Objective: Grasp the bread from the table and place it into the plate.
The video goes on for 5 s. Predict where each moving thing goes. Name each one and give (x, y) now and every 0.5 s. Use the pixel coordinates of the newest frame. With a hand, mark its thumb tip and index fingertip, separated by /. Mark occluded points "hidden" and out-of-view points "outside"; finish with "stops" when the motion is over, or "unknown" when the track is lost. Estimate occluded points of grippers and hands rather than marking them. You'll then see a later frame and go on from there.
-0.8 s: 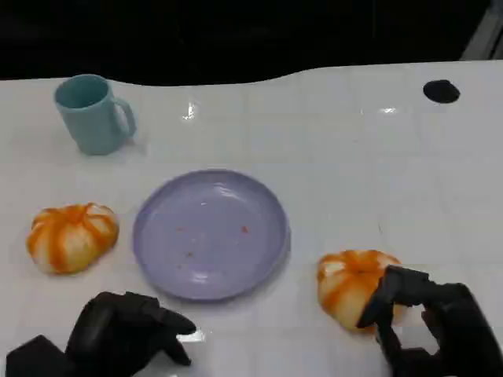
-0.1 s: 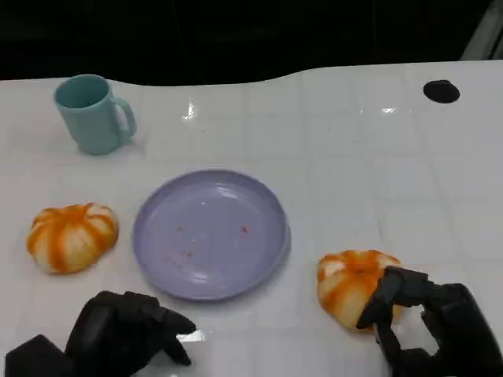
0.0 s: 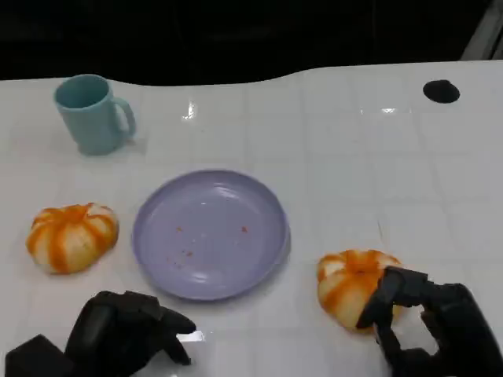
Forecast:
orange-striped bread roll: (361, 290) (361, 290) (361, 290) (361, 290) (361, 290) (359, 286) (346, 266) (318, 224) (265, 203) (241, 213) (229, 239)
left black robot hand: (189, 364)/(195, 329) (189, 363)/(195, 329) (189, 363)/(195, 328) (191, 364)/(197, 329) (193, 364)/(199, 330) (194, 365)/(200, 331) (194, 365)/(200, 331) (193, 364)/(199, 329) (194, 362)/(199, 328) (195, 363)/(202, 328) (197, 364)/(205, 330)
right black robot hand: (379, 318)/(358, 327) (368, 323)/(341, 301) (361, 328)/(328, 279) (368, 335)/(327, 274) (375, 341)/(326, 268) (364, 328)/(327, 269) (343, 301)/(319, 253) (313, 260)/(295, 207) (266, 239)/(240, 188) (243, 247)/(212, 195) (243, 252)/(211, 187)

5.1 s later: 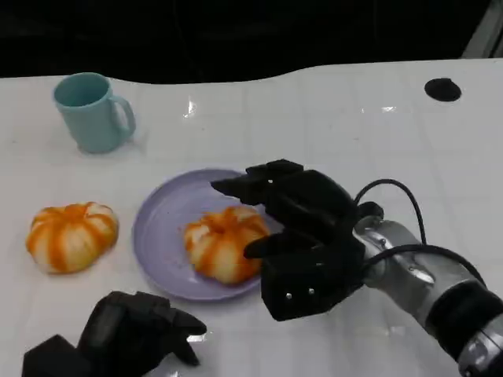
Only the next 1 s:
right black robot hand: (244, 253)/(211, 184) (268, 266)/(242, 185) (312, 279)/(289, 239)

